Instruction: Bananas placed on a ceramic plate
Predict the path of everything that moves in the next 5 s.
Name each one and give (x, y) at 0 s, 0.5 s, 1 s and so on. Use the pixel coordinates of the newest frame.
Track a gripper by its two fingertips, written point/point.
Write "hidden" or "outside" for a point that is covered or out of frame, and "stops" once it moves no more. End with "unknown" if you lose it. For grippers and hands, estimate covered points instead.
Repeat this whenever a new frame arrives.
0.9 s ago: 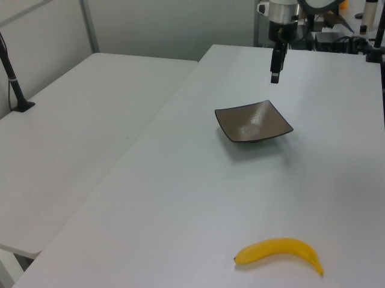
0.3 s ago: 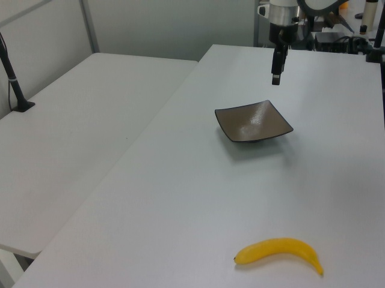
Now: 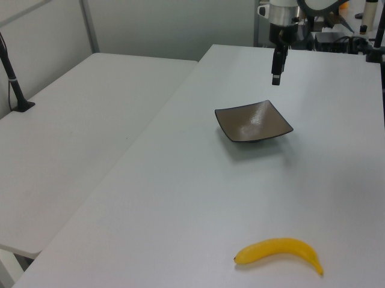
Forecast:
yellow banana: (279, 249) (279, 249) (279, 249) (279, 249) (279, 249) (279, 249) (279, 249) (280, 253) (275, 246) (268, 224) (256, 179)
gripper: (280, 72)/(276, 84) (280, 77)/(277, 90) (276, 92)/(276, 107) (282, 126)/(287, 144) (295, 178)/(303, 201) (292, 224)/(299, 250) (291, 238)/(298, 265) (288, 249)/(290, 259) (282, 244)/(284, 254) (273, 220)/(276, 229) (261, 171)/(264, 180)

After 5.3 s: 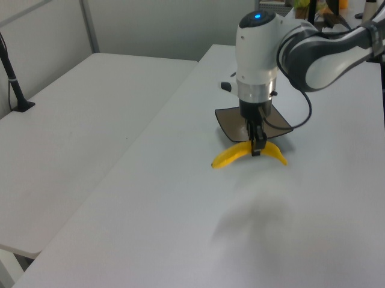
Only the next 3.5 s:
yellow banana: (248, 151) (246, 119) (251, 102) (253, 108) (252, 122) stops
gripper: (253, 147)/(256, 155) (250, 117)/(252, 124) (256, 97)/(258, 103) (255, 87)/(258, 100) (255, 85)/(257, 100) (266, 77)/(265, 91) (289, 56)/(284, 68) (290, 54)/(283, 65)

